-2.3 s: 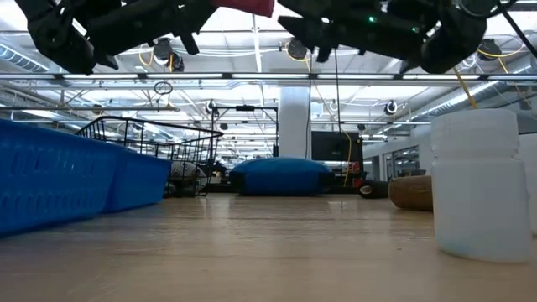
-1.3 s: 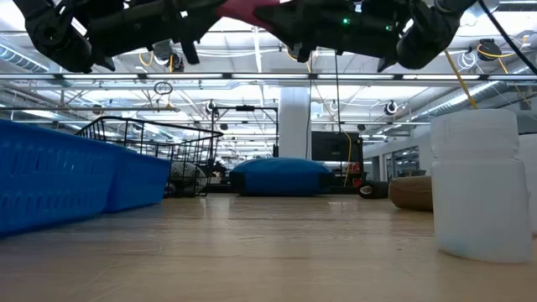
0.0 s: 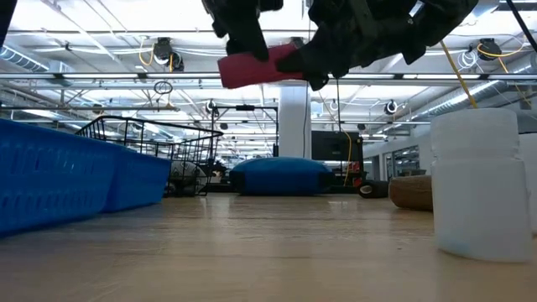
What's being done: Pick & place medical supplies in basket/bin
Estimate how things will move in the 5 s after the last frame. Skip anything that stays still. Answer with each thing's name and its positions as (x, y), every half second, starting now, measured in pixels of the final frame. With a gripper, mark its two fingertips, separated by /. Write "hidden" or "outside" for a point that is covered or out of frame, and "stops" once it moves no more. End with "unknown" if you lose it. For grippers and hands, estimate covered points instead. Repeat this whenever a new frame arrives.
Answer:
pink bandage roll: (261, 66) (209, 69) (155, 79) (99, 120) (81, 143) hidden hidden hidden hidden hidden hidden
robot's left gripper: (268, 78)/(267, 62) (254, 81)/(254, 79) (157, 83)/(161, 80) (108, 131)/(115, 129) (79, 156)/(94, 156) (68, 157)/(106, 155) (147, 94)/(169, 79) outside (217, 17)/outside (216, 51)/(221, 32) (216, 52)/(220, 33)
robot's right gripper: (281, 66)/(280, 69) (286, 68)/(284, 75) (325, 60)/(320, 68) (335, 54)/(330, 61) (335, 54)/(330, 61) (335, 55)/(331, 62) (347, 69)/(344, 73) (364, 115)/(365, 116) (367, 160)/(376, 158) (386, 181)/(394, 183) (384, 146)/(382, 152)

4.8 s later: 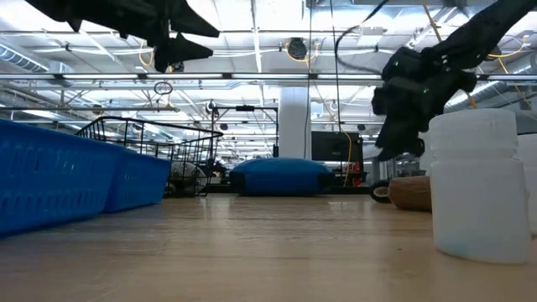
black bandage roll: (389, 191) (388, 191) (387, 192) (378, 191) (376, 191) (367, 182) (341, 140) (325, 110) (325, 104) stops
robot's left gripper: (216, 52)/(221, 33) (216, 52)/(220, 33) (216, 52)/(221, 33) (217, 51)/(221, 32) (217, 51)/(221, 31) (217, 50)/(220, 32) (216, 51)/(221, 32) (249, 66)/(254, 47) (299, 93)/(304, 93) (311, 74)/(314, 88) (314, 78)/(316, 84)
robot's right gripper: (378, 140)/(381, 152) (390, 166)/(384, 162) (401, 193)/(391, 186) (374, 161)/(382, 170) (397, 180)/(387, 176) (396, 195)/(394, 191) (366, 167)/(366, 168) (340, 118)/(339, 120) stops

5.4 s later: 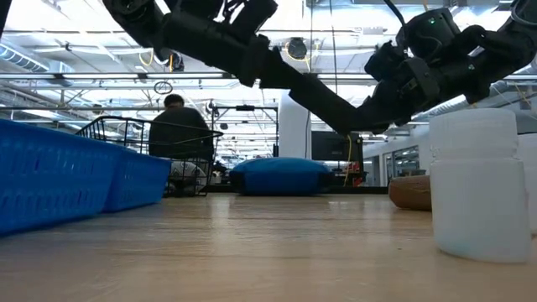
black bandage roll: (324, 104) (282, 76) (285, 44) (285, 46) (285, 48) (285, 49) (285, 55) (285, 61) (285, 71) (286, 81) (287, 84)
robot's left gripper: (311, 83)/(313, 84) (262, 65)/(263, 63) (263, 37)/(263, 33) (265, 40)/(265, 37) (265, 39)/(265, 36) (264, 41)/(265, 38) (264, 40)/(265, 37) (262, 58)/(265, 53) (251, 59)/(253, 52) (288, 80)/(289, 78) (294, 88)/(295, 86)
robot's right gripper: (342, 120)/(340, 123) (358, 99)/(352, 105) (321, 45)/(317, 55) (315, 50)/(307, 66) (327, 40)/(317, 62) (311, 50)/(308, 66) (309, 48)/(308, 56) (309, 65)/(309, 67) (310, 75)/(310, 76) (310, 79)/(310, 80) (311, 81)/(310, 82)

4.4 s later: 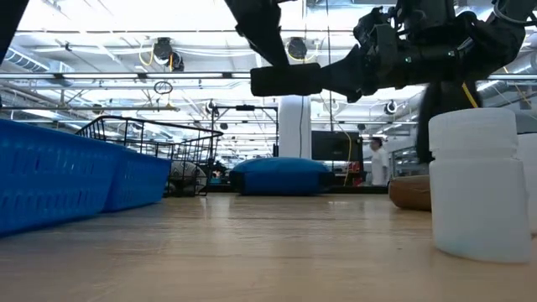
black bandage roll: (286, 80) (287, 83) (256, 72) (176, 102) hidden hidden hidden hidden hidden hidden hidden
robot's left gripper: (287, 73)/(288, 71) (294, 89)/(295, 86) (277, 76)/(277, 75) (183, 98)/(189, 96) (136, 150)/(143, 148) (132, 183)/(145, 180) (128, 183)/(163, 174) (175, 113)/(198, 92) outside (191, 13)/outside (183, 20)/outside
robot's right gripper: (310, 78)/(310, 79) (311, 81)/(310, 82) (317, 73)/(315, 78) (329, 68)/(327, 74) (329, 68)/(327, 74) (329, 67)/(327, 73) (329, 68)/(327, 74) (330, 69)/(327, 75) (330, 62)/(327, 68) (353, 4)/(341, 18) (345, 40)/(338, 57)

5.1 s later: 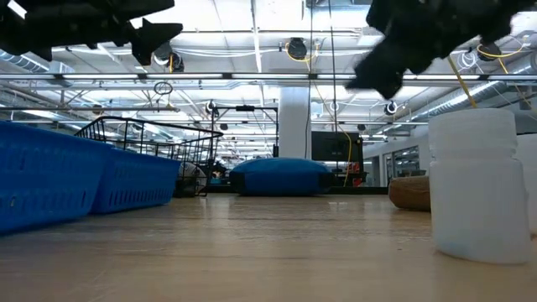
brown bandage roll: (417, 193) (417, 193) (408, 193) (399, 192) (382, 188) (343, 158) (312, 111) (309, 101) (308, 96) (296, 76) (279, 49)
robot's left gripper: (185, 24)/(175, 1) (188, 45)/(183, 24) (188, 45)/(182, 24) (188, 50)/(183, 29) (188, 51)/(184, 29) (188, 48)/(183, 23) (225, 47)/(223, 28) (286, 83)/(282, 70) (293, 88)/(289, 79) (294, 75)/(294, 72) (257, 48)/(257, 46)
robot's right gripper: (354, 72)/(349, 86) (443, 149)/(430, 159) (434, 190)/(419, 183) (446, 195)/(423, 192) (428, 198)/(410, 195) (361, 168)/(355, 165) (327, 117)/(322, 122) (329, 115)/(323, 120) (325, 108)/(320, 114) (324, 108)/(319, 114) (354, 105)/(351, 109)

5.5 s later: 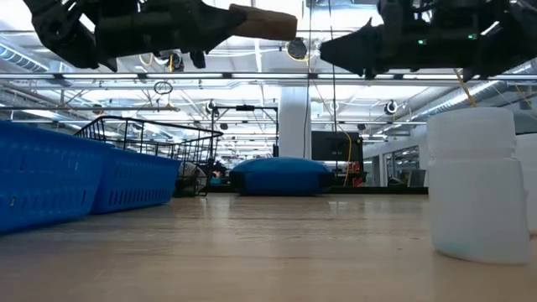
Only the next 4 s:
brown bandage roll: (262, 23) (263, 23) (264, 32) (263, 43) (264, 55) (264, 62) (264, 62) (264, 61) (252, 52)
robot's left gripper: (246, 19)/(245, 16) (246, 19)/(246, 16) (246, 19)/(246, 17) (243, 46)/(245, 35) (240, 38)/(241, 30) (264, 58)/(264, 49) (268, 75)/(269, 64) (269, 76)/(270, 69) (264, 73)/(265, 71)
robot's right gripper: (321, 48)/(322, 55) (290, 17)/(290, 30) (290, 28)/(290, 33) (291, 45)/(291, 46) (293, 57)/(293, 58) (293, 61)/(293, 62) (293, 60)/(293, 61) (293, 60)/(293, 61) (297, 57)/(297, 60)

